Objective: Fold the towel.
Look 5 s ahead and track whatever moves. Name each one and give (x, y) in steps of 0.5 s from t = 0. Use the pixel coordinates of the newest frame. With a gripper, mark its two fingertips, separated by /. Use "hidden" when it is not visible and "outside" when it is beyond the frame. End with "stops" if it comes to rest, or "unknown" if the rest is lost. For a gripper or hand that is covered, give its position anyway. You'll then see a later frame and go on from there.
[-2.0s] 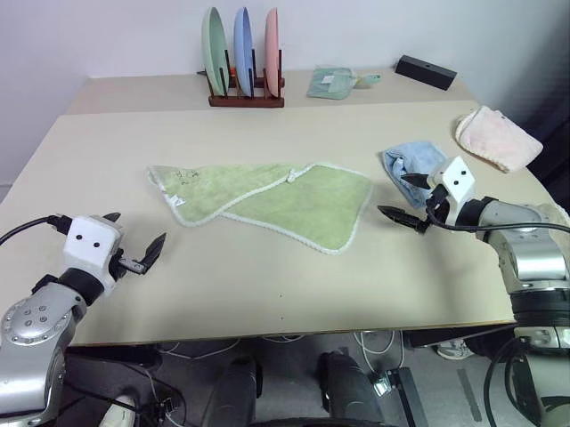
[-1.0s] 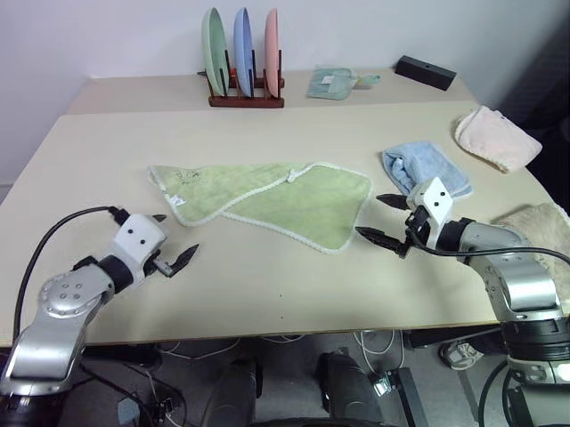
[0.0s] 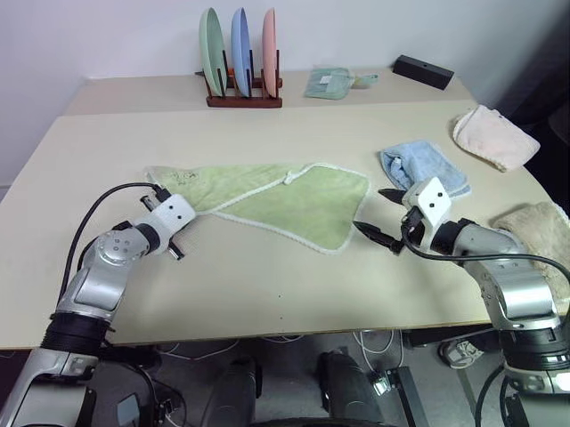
green towel: (269, 199) (254, 205) (244, 212) (245, 210) (247, 195) (233, 171) (254, 228) (249, 228) (248, 226) (242, 218) (242, 218)
left gripper: (190, 213)/(193, 215) (175, 234)/(178, 236) (163, 255)/(166, 257) (155, 250)/(158, 252) (133, 221)/(136, 224) (93, 189)/(96, 194) (113, 247)/(117, 251) (133, 219)/(136, 222) (110, 210)/(142, 219) (110, 212)/(142, 220) (160, 209)/(186, 230)
right gripper: (378, 190)/(353, 222) (358, 161)/(336, 190) (351, 165)/(338, 181) (352, 165)/(350, 169) (361, 157)/(359, 161) (370, 160)/(370, 165) (387, 213)/(388, 220) (360, 189)/(357, 195) (365, 167)/(354, 190) (403, 182)/(376, 211) (338, 234)/(343, 242)

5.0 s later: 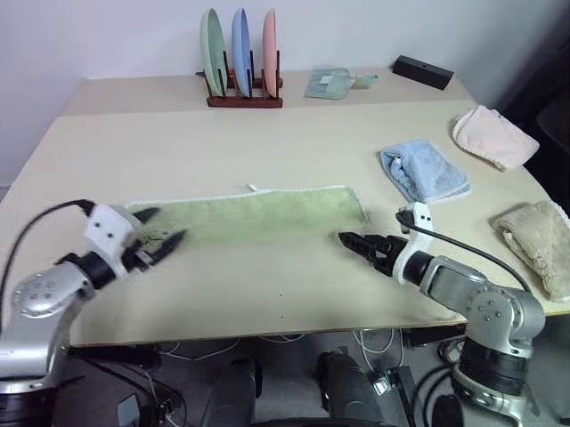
green towel: (242, 218) (242, 218) (312, 208) (278, 216) (277, 216) (277, 216) (277, 216) (277, 216) (272, 215) (254, 210) (256, 210)
left gripper: (160, 209)/(186, 230) (240, 238)/(259, 266) (234, 234)/(253, 260) (231, 231)/(251, 255) (227, 236)/(247, 260) (214, 246)/(240, 263) (196, 260)/(231, 263) (201, 229)/(209, 213) (191, 221)/(189, 213) (219, 212)/(219, 209) (281, 223)/(285, 224)
right gripper: (338, 234)/(343, 242) (349, 206)/(352, 213) (416, 178)/(418, 183) (305, 212)/(302, 217) (313, 199)/(305, 208) (315, 189)/(308, 198) (302, 192)/(296, 202) (289, 196)/(277, 238) (293, 206)/(280, 246) (305, 206)/(291, 246) (313, 205)/(297, 244)

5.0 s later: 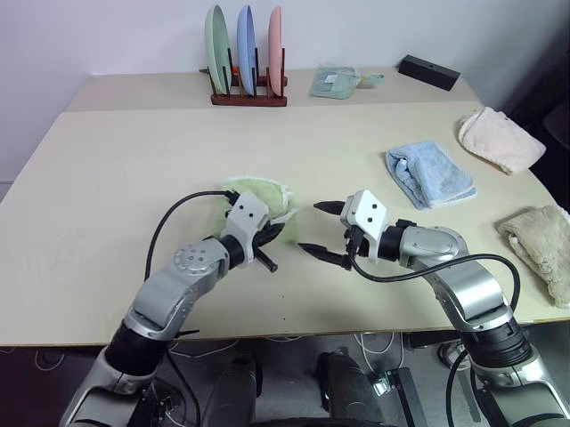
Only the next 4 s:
green towel: (256, 210) (255, 210) (254, 212) (254, 216) (256, 214) (265, 212) (265, 203) (85, 206) (77, 216)
left gripper: (281, 223)/(285, 224) (251, 203)/(263, 211) (216, 193)/(219, 196) (226, 207)/(229, 209) (183, 223)/(210, 218) (239, 226)/(249, 211) (240, 215)/(242, 209) (73, 228)/(70, 223) (43, 237)/(32, 214)
right gripper: (313, 205)/(297, 244) (300, 201)/(290, 225) (278, 201)/(277, 206) (269, 213)/(267, 217) (286, 205)/(273, 250) (285, 211)/(273, 255) (287, 213)/(273, 257) stops

